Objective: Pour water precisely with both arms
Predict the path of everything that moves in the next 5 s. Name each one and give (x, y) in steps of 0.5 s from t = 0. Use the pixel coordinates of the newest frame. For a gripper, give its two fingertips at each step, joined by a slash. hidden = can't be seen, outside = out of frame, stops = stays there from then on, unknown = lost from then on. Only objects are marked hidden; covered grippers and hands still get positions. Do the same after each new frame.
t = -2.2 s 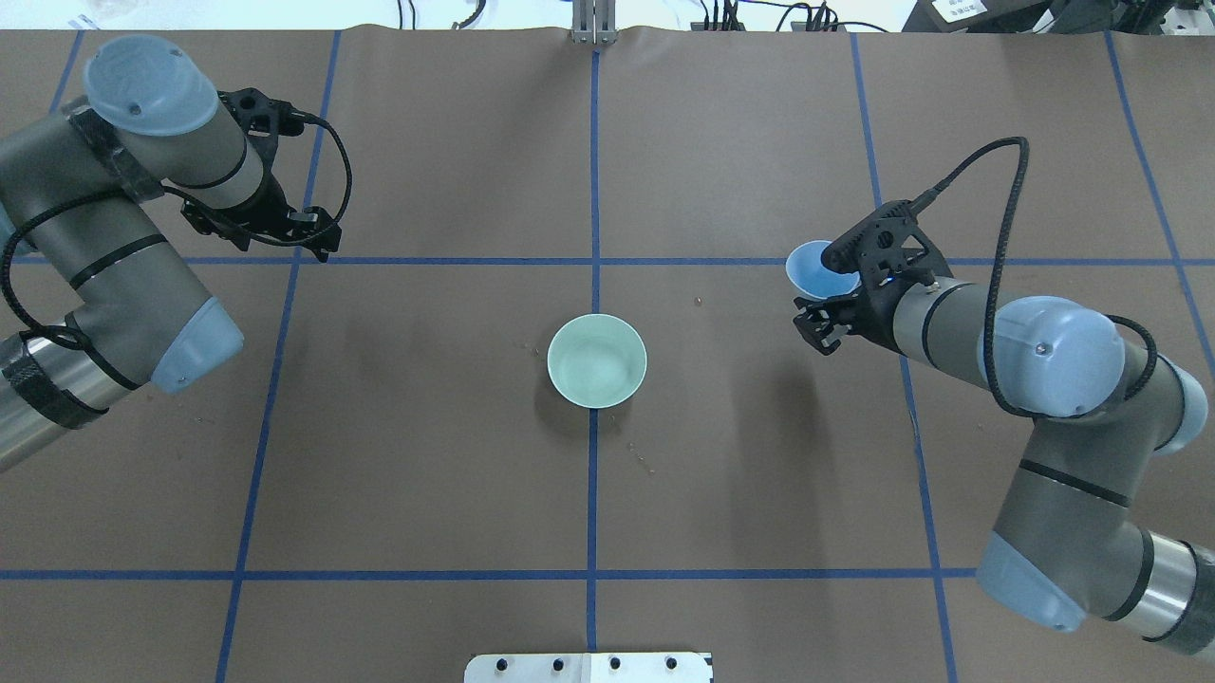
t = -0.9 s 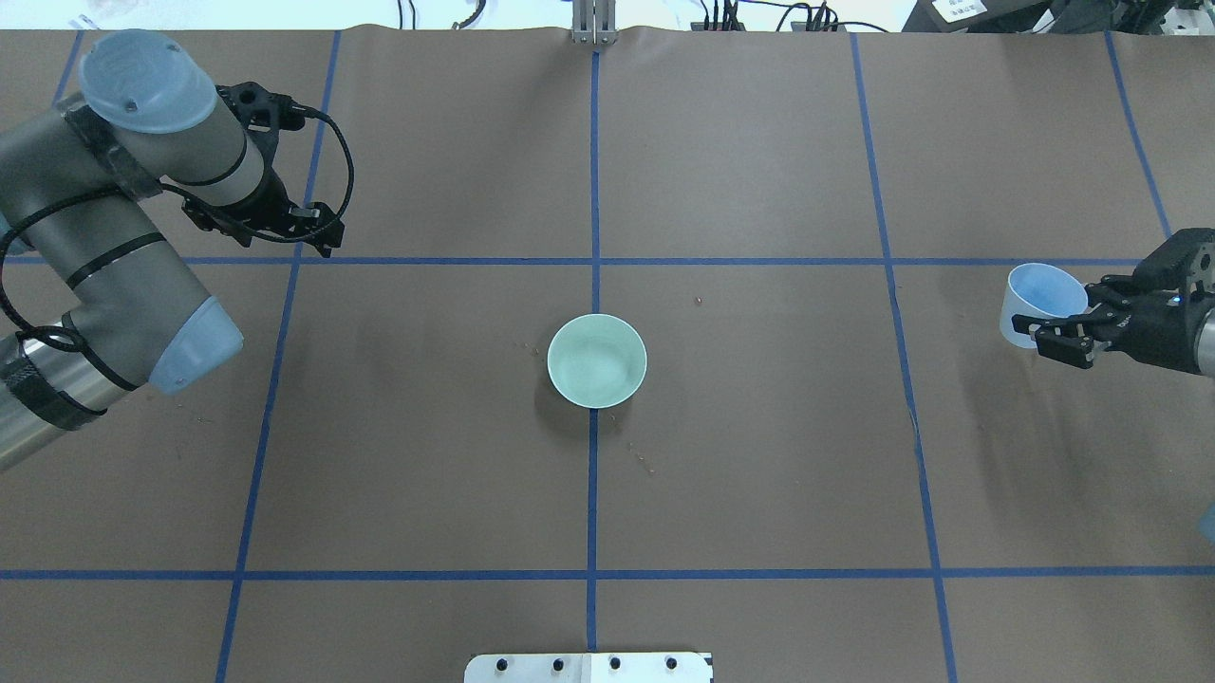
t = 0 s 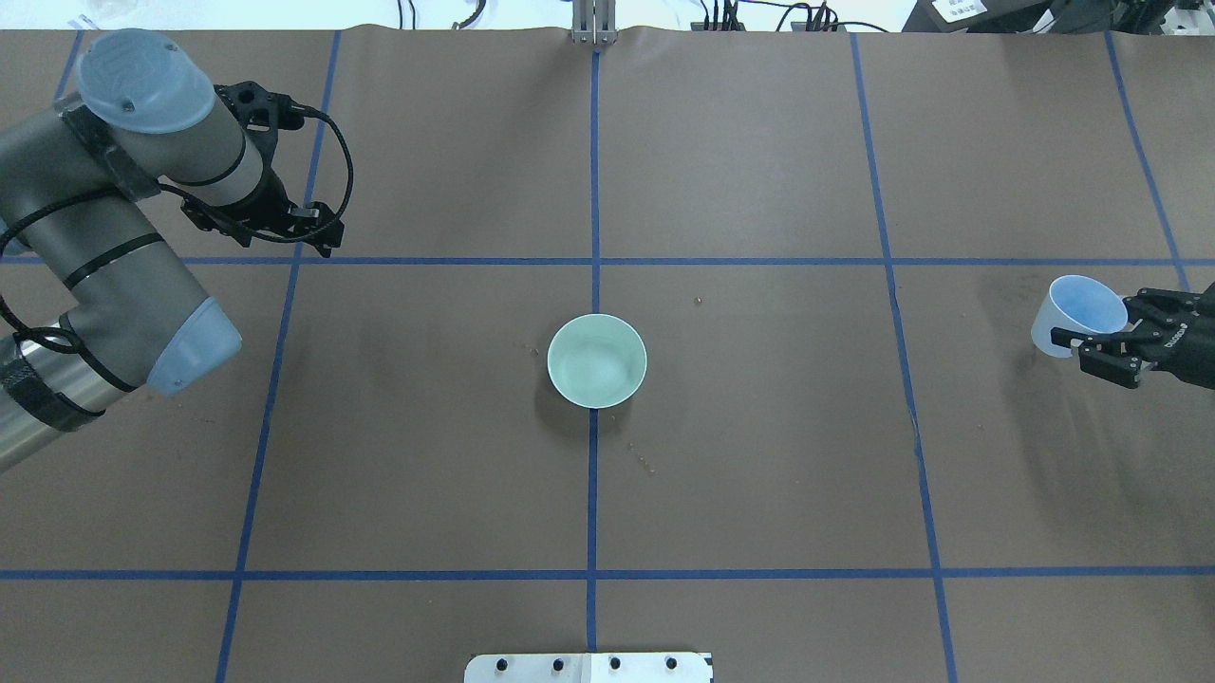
light blue cup: (1076, 315) (1082, 318) (1082, 322) (1084, 325) (1088, 330) (1091, 335) (1097, 340) stops
robot's left gripper: (251, 238)/(324, 249) (251, 238)/(324, 249) (251, 238)/(324, 249) (250, 238)/(324, 249) (251, 237)/(325, 248) (252, 237)/(326, 248) (251, 237)/(325, 248) (249, 237)/(324, 248) (249, 237)/(324, 248) (249, 238)/(324, 249) (229, 224)/(305, 236)
robot's right gripper: (1056, 334)/(1087, 304) (1060, 337)/(1090, 306) (1059, 340)/(1088, 307) (1060, 343)/(1089, 311) (1063, 347)/(1092, 315) (1067, 352)/(1099, 319) (1071, 360)/(1110, 318) (1087, 376)/(1123, 332) (1129, 364)/(1165, 321) (1174, 304)/(1213, 270) (1160, 256)/(1207, 233)

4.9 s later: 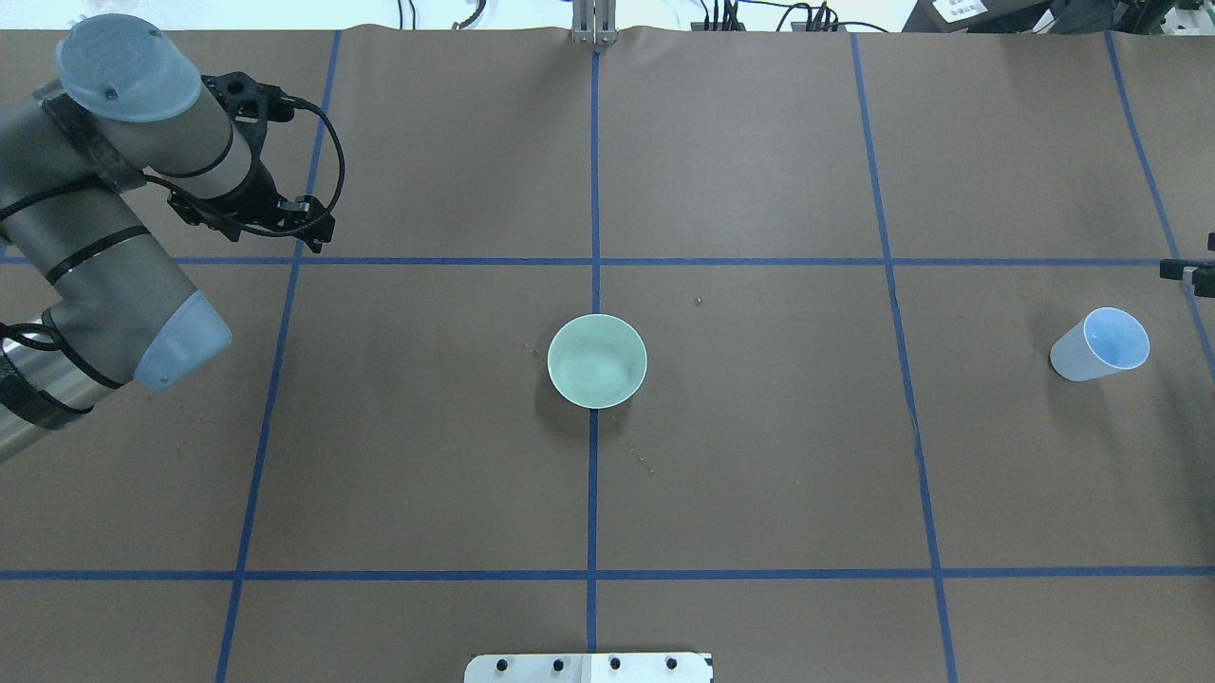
robot's left gripper: (240, 233)/(315, 245) (174, 194)/(250, 209) outside/(63, 164) outside outside outside outside (57, 216)/(137, 218) (228, 271)/(308, 269) (392, 335)/(470, 331) (462, 355)/(532, 353)
robot's right gripper: (1163, 267)/(1208, 241) (1159, 190)/(1211, 178) (1172, 176)/outside (1172, 201)/outside outside outside outside stops

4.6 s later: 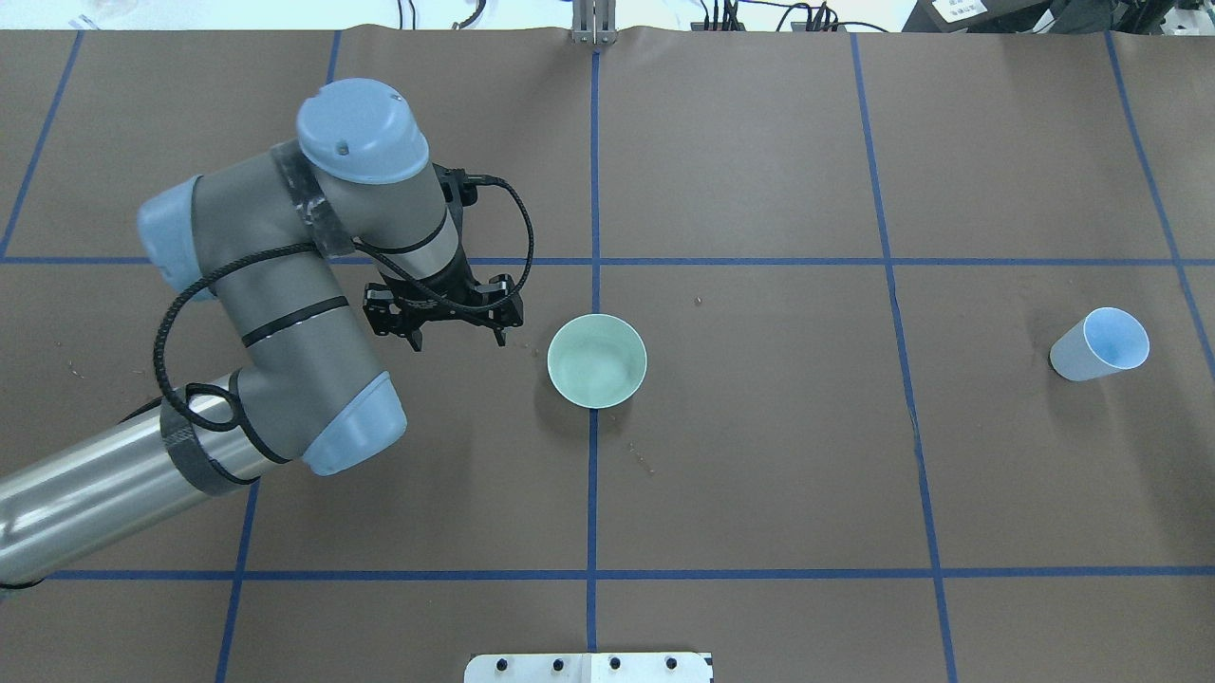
pale green bowl: (596, 360) (596, 360) (596, 360) (596, 360) (596, 360) (596, 360) (602, 360) (605, 353) (602, 339) (546, 298) (462, 274)
robot's left gripper: (412, 340)/(489, 336) (472, 357)/(540, 355) (504, 361)/(560, 357) (526, 356)/(570, 352) (542, 356)/(567, 353) (540, 357)/(566, 354) (548, 359)/(558, 358) (555, 357)/(556, 357) (560, 347)/(560, 347) (525, 309)/(526, 308) (395, 274)/(396, 273)

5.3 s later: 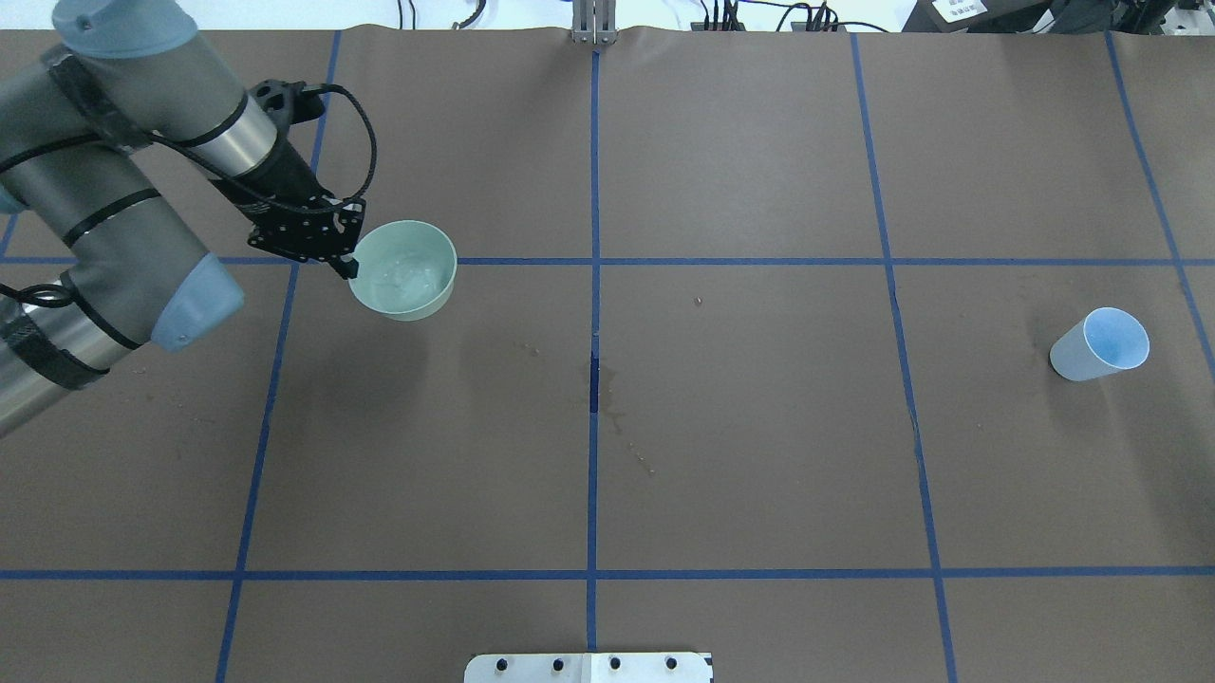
pale green bowl: (402, 269) (239, 289) (123, 312) (101, 331) (97, 341) stops
robot's left gripper: (305, 274)/(306, 274) (146, 284)/(147, 284) (62, 306)/(63, 306) (45, 327)/(46, 327) (41, 332)/(47, 332) (1, 315)/(60, 317) outside outside outside outside outside

